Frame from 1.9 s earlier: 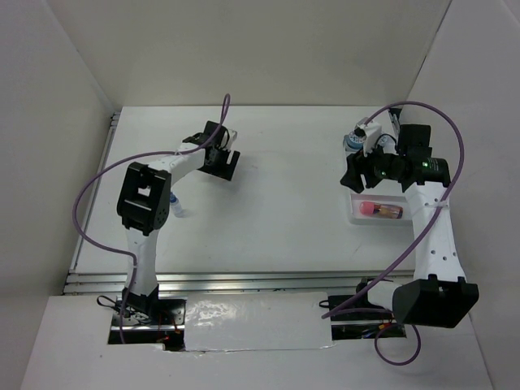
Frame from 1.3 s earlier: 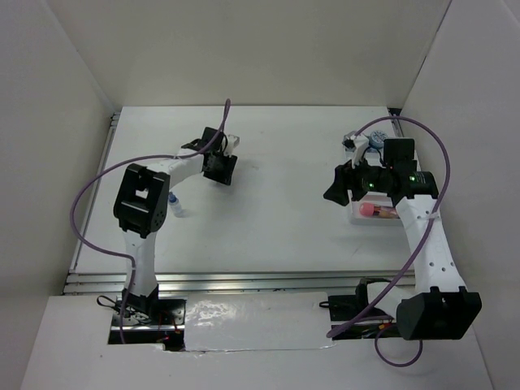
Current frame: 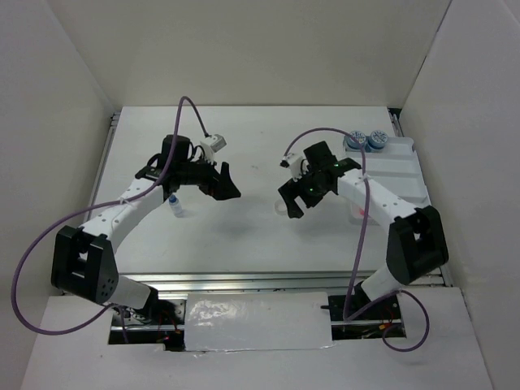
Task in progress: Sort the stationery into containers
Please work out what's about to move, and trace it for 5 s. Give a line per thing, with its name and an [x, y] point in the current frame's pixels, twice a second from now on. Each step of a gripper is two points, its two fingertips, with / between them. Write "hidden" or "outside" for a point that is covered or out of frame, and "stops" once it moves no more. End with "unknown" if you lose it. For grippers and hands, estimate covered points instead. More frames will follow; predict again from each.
clear tape roll: [281, 207] [281, 207] hidden hidden [366, 185] stops
robot's left gripper: [227, 184]/[240, 194] [219, 188]/[234, 196] [218, 189]/[234, 197] [217, 189]/[233, 197] [220, 189]/[235, 198] [217, 187]/[233, 196] [178, 167]/[198, 176] [146, 197]/[165, 207] [145, 203]/[164, 213] [159, 199]/[174, 210] [171, 194]/[182, 204]
robot's right gripper: [289, 215]/[306, 200] [278, 217]/[296, 203] [282, 212]/[291, 205] [303, 189]/[315, 182] [357, 184]/[371, 182] [361, 187]/[375, 187] [356, 190]/[376, 191] [343, 166]/[362, 166] [334, 170]/[352, 170] [333, 173]/[351, 173] [332, 175]/[350, 175]

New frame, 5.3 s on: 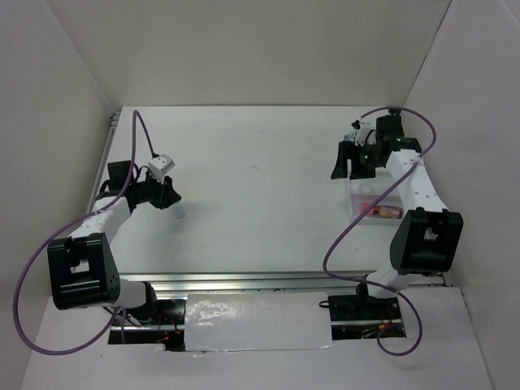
clear bottle with blue cap: [176, 206] [196, 195] [225, 195] [232, 201] [235, 205] [247, 198] [274, 182] hidden hidden hidden hidden
robot's left gripper: [176, 193]/[181, 197] [183, 186]/[188, 189] [223, 177]/[225, 180] [228, 180]/[230, 182] [228, 186]/[229, 188] [226, 187]/[228, 188] [208, 176]/[219, 182] [205, 182]/[219, 191] [203, 182]/[218, 192] [202, 181]/[218, 189] [200, 178]/[217, 187]
robot's right gripper: [332, 177]/[349, 177] [305, 184]/[320, 180] [270, 193]/[279, 183] [241, 206]/[247, 195] [227, 204]/[232, 196] [226, 205]/[228, 200] [269, 187]/[273, 181] [361, 165]/[363, 156] [374, 163]/[374, 154] [373, 157]/[373, 149] [373, 162]/[372, 154]

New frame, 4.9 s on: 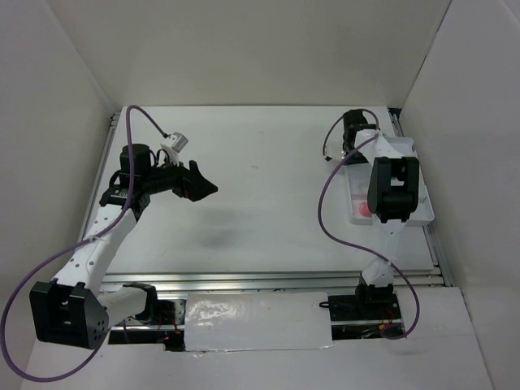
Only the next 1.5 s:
robot's left gripper: [201, 178]/[217, 187] [194, 176]/[212, 183] [160, 176]/[186, 181] [146, 198]/[174, 204]
robot's right gripper: [372, 161]/[372, 153] [376, 161]/[374, 144] [357, 138]/[381, 115] [339, 209]/[365, 193]

